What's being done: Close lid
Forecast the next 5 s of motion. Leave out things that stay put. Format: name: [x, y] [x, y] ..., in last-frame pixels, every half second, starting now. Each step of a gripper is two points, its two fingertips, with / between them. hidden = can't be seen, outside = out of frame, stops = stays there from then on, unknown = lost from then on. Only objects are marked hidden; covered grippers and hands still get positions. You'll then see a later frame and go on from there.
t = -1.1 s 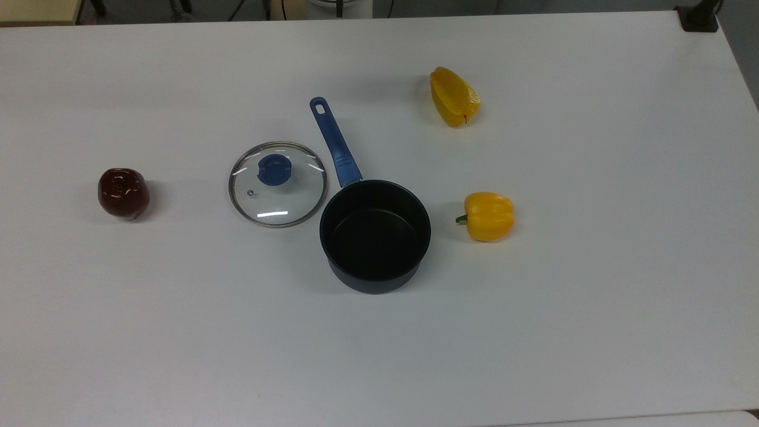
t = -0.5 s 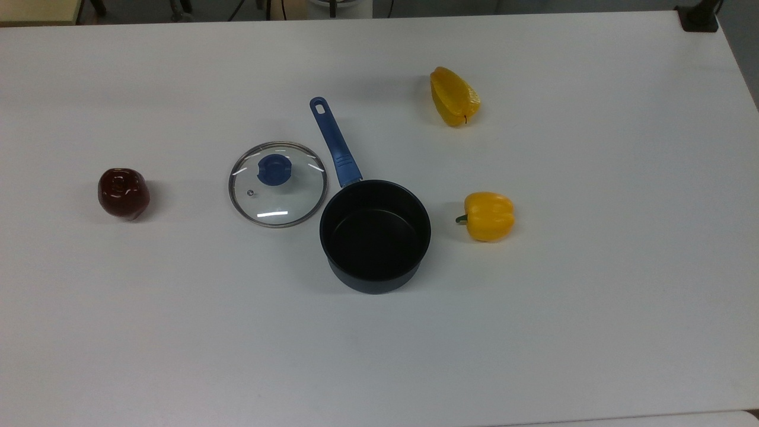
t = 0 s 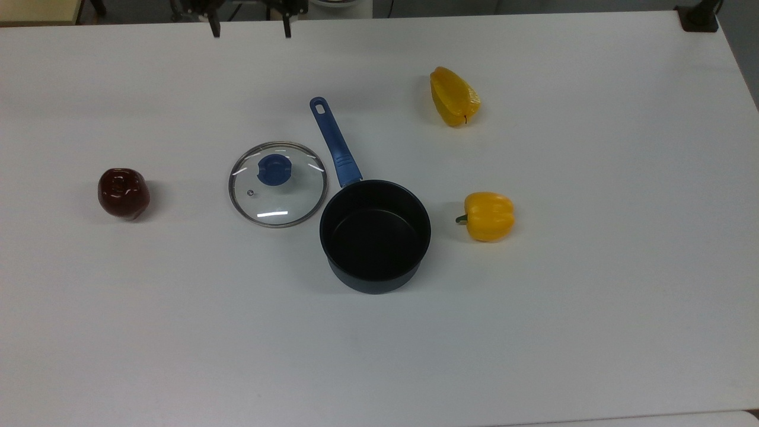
glass lid with blue knob: [277, 184] [277, 184] [277, 184] [277, 184] [265, 182] [261, 176] [325, 187] [366, 222] [367, 226] [369, 229] [376, 230]
black two-finger gripper: [217, 36]/[288, 37] [224, 118]/[287, 118] [228, 157]/[286, 156] [248, 169]/[292, 167] [242, 170]/[281, 170] [237, 160]/[279, 160] [304, 174]/[348, 166] [347, 211]/[389, 201] [349, 215]/[389, 204] [353, 218]/[393, 208] [359, 219]/[399, 209]

